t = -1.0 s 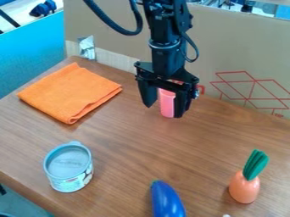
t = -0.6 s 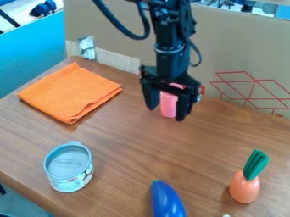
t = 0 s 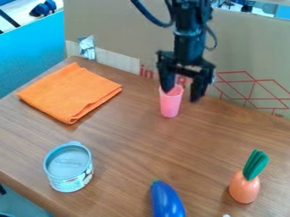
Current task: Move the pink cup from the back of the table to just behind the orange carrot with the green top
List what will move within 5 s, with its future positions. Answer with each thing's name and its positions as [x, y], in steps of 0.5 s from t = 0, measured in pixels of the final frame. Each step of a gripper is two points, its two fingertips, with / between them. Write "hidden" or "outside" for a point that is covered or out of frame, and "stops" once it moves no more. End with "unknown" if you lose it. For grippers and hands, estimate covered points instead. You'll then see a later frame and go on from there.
pink plastic cup: [171, 100] [170, 101] [171, 102] [176, 100] [177, 79] [221, 108] [241, 145] [244, 154] [238, 153] [232, 149] [229, 144]
black robot gripper: [166, 92]/[194, 101] [166, 96]/[192, 106] [173, 100]/[191, 108] [180, 103]/[185, 107] [181, 82]/[186, 85] [223, 109]/[228, 112] [242, 149]/[247, 153] [245, 157]/[252, 164] [235, 152]/[250, 167] [217, 123]/[239, 138] [204, 96]/[230, 108]

